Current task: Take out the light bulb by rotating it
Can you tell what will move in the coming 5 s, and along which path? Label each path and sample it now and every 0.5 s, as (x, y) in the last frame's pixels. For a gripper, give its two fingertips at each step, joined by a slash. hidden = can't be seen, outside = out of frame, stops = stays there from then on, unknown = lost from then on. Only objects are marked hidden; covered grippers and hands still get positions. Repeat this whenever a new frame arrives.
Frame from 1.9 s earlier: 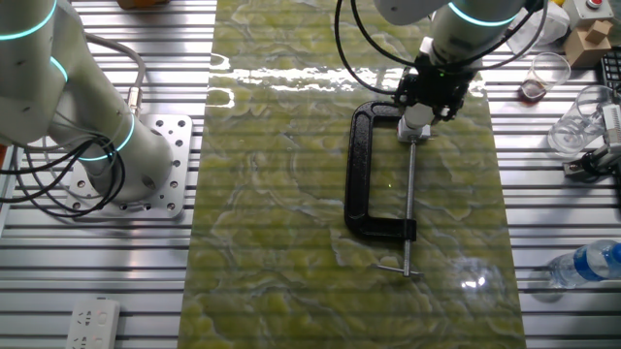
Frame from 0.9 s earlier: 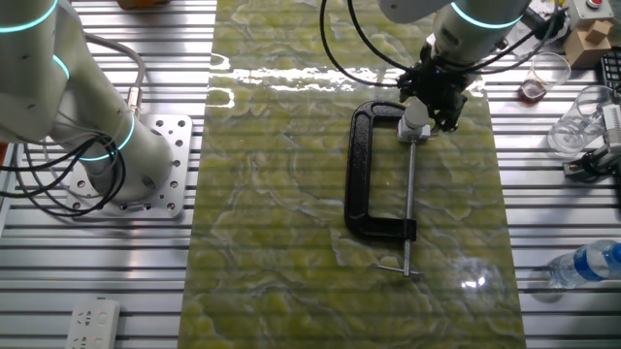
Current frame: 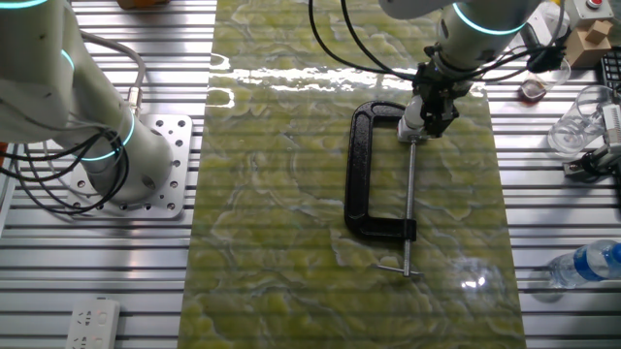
gripper: (416, 105)/(424, 131) (418, 105)/(423, 132) (419, 105)/(422, 131) (419, 108)/(421, 128) (417, 107)/(421, 127) (413, 107)/(424, 125) (409, 108)/(426, 123) (408, 110)/(428, 121) stops

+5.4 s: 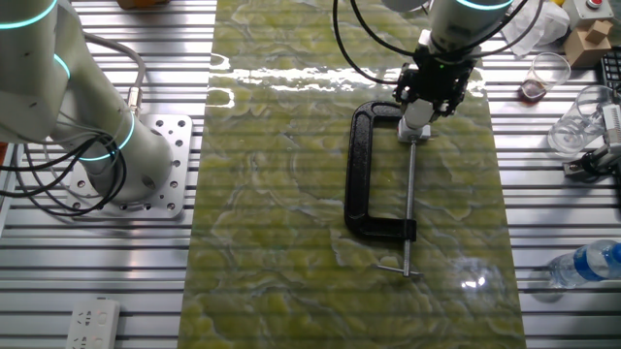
gripper: (407, 111)/(429, 118) (403, 109)/(432, 119) (400, 104)/(436, 122) (405, 98)/(432, 127) (411, 95)/(426, 130) (414, 96)/(423, 131) (415, 97)/(423, 132) (415, 100)/(422, 131) (415, 106)/(420, 127) (413, 107)/(422, 126) (408, 109)/(426, 124)

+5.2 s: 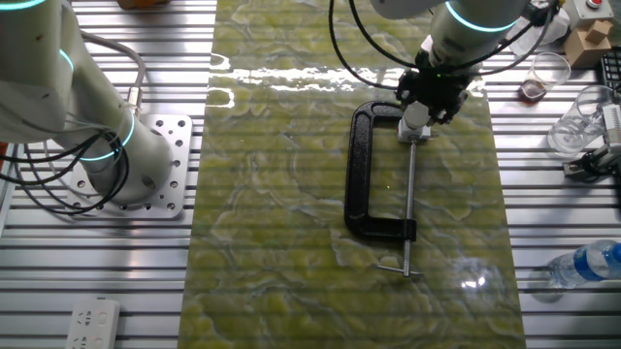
gripper: (407, 111)/(427, 121) (406, 113)/(428, 118) (406, 113)/(428, 116) (407, 111)/(430, 114) (406, 113)/(429, 116) (406, 114)/(429, 116) (404, 114)/(431, 116) (404, 111)/(434, 114) (403, 103)/(440, 115) (406, 97)/(438, 121) (411, 93)/(432, 126)

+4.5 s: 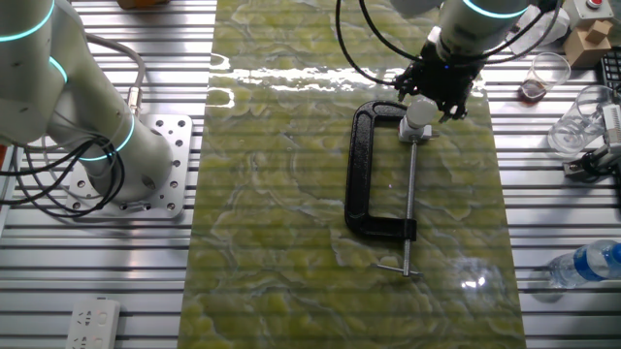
gripper: (403, 99)/(439, 118) (409, 94)/(435, 124) (414, 93)/(429, 128) (415, 96)/(426, 131) (415, 98)/(426, 130) (416, 103)/(424, 127) (416, 105)/(424, 125) (412, 106)/(427, 124) (409, 109)/(430, 121) (408, 111)/(431, 118) (409, 110)/(432, 114)

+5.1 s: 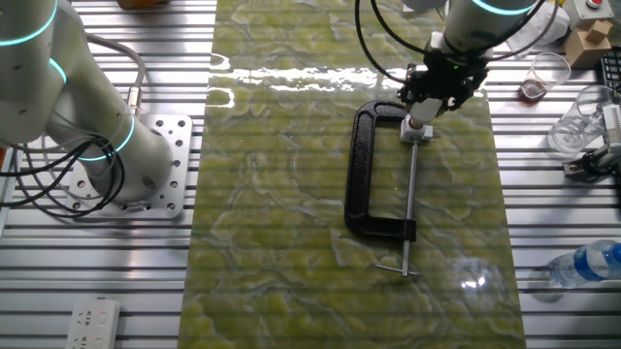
white light bulb: (424, 111) (424, 107) (423, 100) (422, 97) (420, 98) (418, 101) (419, 105) (420, 108) stops
gripper: (411, 107)/(434, 111) (411, 103)/(434, 110) (414, 95)/(433, 109) (418, 90)/(430, 110) (416, 91)/(424, 112) (415, 95)/(422, 116) (417, 100)/(427, 120) stops

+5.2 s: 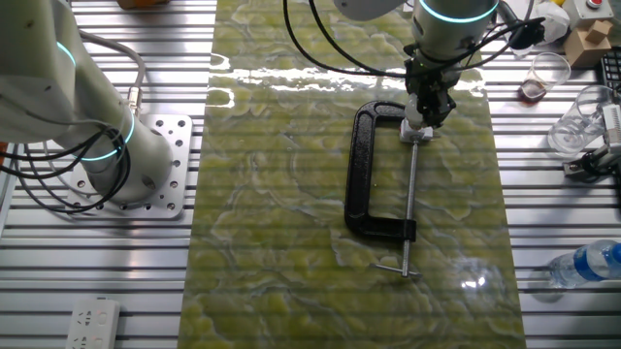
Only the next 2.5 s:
gripper: (415, 104)/(425, 122) (414, 105)/(425, 123) (414, 106)/(425, 124) (412, 100)/(428, 125) (414, 88)/(433, 121) (418, 84)/(429, 107)

